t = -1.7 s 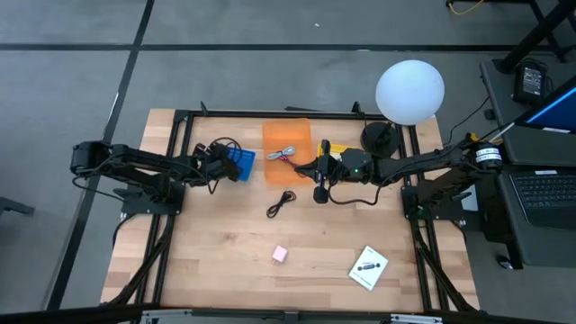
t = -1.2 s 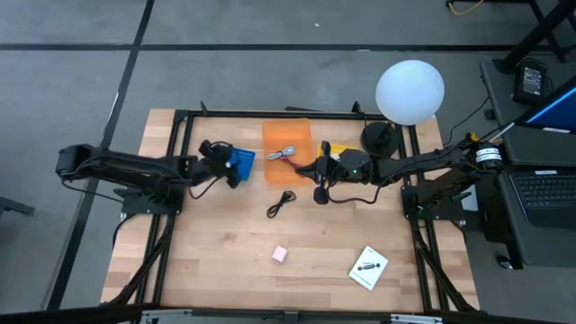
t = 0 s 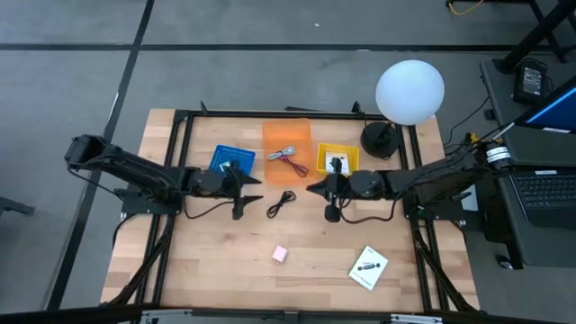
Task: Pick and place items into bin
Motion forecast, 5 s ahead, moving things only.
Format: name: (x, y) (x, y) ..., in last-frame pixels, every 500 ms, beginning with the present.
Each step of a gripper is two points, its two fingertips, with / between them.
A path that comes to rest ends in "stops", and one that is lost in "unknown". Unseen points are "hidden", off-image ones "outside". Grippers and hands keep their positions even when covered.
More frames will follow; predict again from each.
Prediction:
black coiled cable: (282, 203) (282, 203) (282, 203) (282, 204) (285, 206) (280, 204) (278, 195) (275, 187) (272, 177) (270, 158) (274, 144)
robot's left gripper: (262, 183)/(263, 196) (272, 197)/(274, 210) (277, 199)/(280, 211) (273, 203)/(277, 214) (275, 211)/(275, 214) (267, 209)/(267, 209) (268, 195)/(268, 196) (264, 192)/(264, 193) (264, 181)/(264, 182) (260, 160)/(260, 160) (268, 158)/(269, 158)

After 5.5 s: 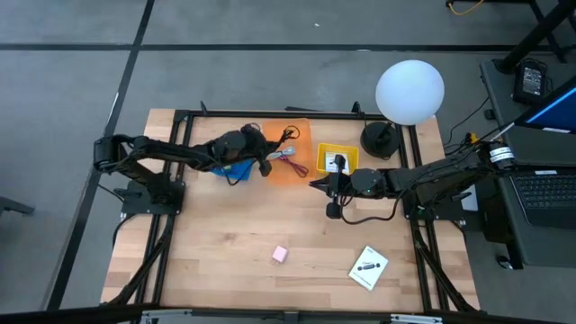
robot's left gripper: (279, 144)/(279, 145) (276, 141)/(277, 141) (282, 142)/(282, 143) (282, 141)/(283, 142) (282, 140)/(284, 142) (279, 144)/(281, 148) (267, 179)/(267, 179) (257, 209)/(257, 209) (262, 236)/(262, 236) (271, 249)/(271, 250) (273, 241)/(272, 252)
robot's right gripper: (310, 184)/(310, 184) (310, 184)/(310, 184) (310, 184)/(310, 184) (310, 184)/(310, 184) (310, 184)/(310, 184) (310, 184)/(310, 184) (310, 184)/(310, 184) (310, 183)/(310, 183) (310, 180)/(310, 180) (311, 186)/(311, 185) (308, 196)/(308, 196)

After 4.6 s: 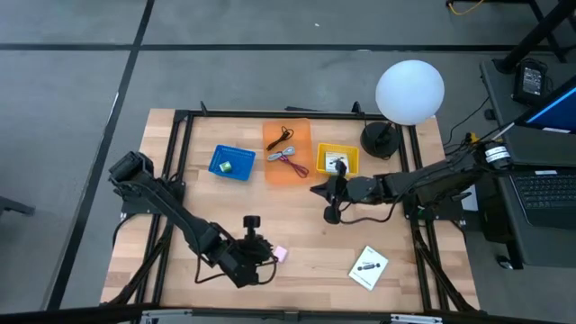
robot's left gripper: (272, 246)/(272, 248) (273, 240)/(272, 253) (275, 235)/(274, 251) (281, 241)/(278, 256) (283, 244)/(278, 258) (283, 245)/(279, 259) (282, 247)/(277, 261) (283, 246)/(278, 259) (280, 246)/(275, 257) (278, 239)/(273, 251) (272, 223)/(268, 235)
robot's right gripper: (311, 189)/(311, 189) (308, 197)/(308, 197) (309, 201)/(309, 200) (310, 212)/(310, 212) (312, 218)/(312, 217) stops

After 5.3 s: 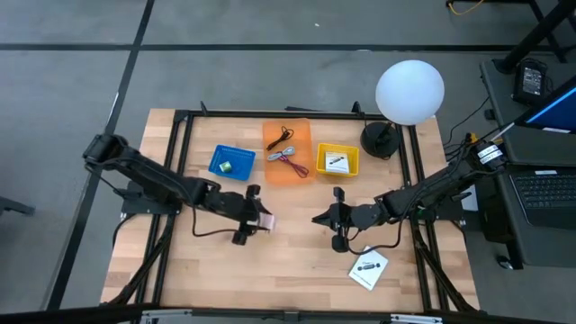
pink charger plug: (267, 222) (265, 212) (258, 185) (245, 164) (239, 157) (236, 149) (233, 141) hidden hidden hidden hidden
robot's left gripper: (271, 216)/(268, 228) (268, 206)/(266, 218) (262, 184)/(264, 196) (239, 157)/(246, 166) (239, 156)/(247, 165) (234, 148)/(242, 154) (229, 148)/(237, 155) (232, 157)/(240, 164) (234, 162)/(241, 170) stops

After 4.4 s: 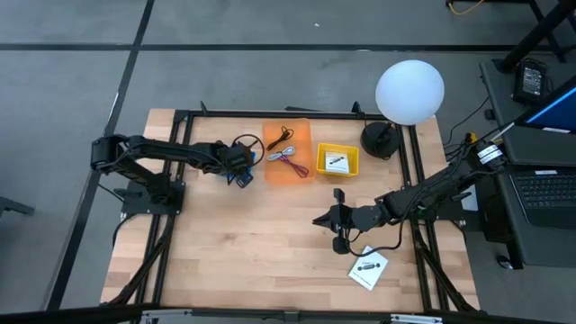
white booklet: (368, 267) (368, 267) (368, 267) (368, 267) (368, 267) (368, 267) (368, 267) (368, 267) (368, 267) (364, 264) (354, 256)
robot's left gripper: (236, 160)/(243, 168) (236, 159)/(244, 168) (244, 159)/(249, 169) (251, 165)/(252, 169) (271, 191)/(271, 191) (279, 213)/(279, 213) stops
robot's right gripper: (313, 223)/(313, 223) (313, 223)/(313, 223) (313, 223)/(313, 223) (312, 217)/(312, 217) (323, 215)/(323, 215) (350, 233)/(350, 233) (378, 258)/(378, 258) (390, 268)/(390, 268) (388, 263)/(388, 263) (384, 264)/(384, 264) (380, 264)/(380, 264)

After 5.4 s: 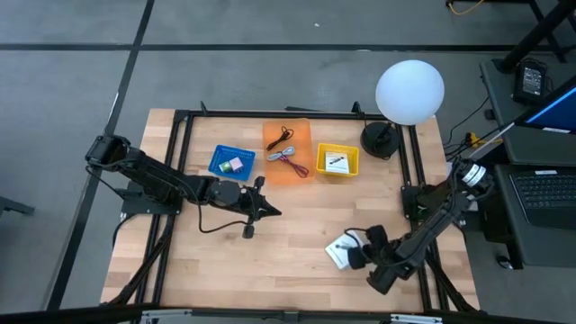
white booklet: (346, 249) (339, 238) stops
robot's left gripper: (281, 213)/(281, 214) (281, 213)/(281, 214) (281, 213)/(281, 214) (281, 213)/(281, 214) (281, 213)/(281, 214) (284, 203)/(284, 209) (295, 224)/(296, 233) (306, 234)/(308, 242) (311, 229)/(315, 238) (313, 228)/(318, 237) (318, 232)/(323, 241)
robot's right gripper: (364, 251)/(364, 251) (352, 236)/(352, 236) (362, 240)/(362, 240) (360, 238)/(360, 238) stops

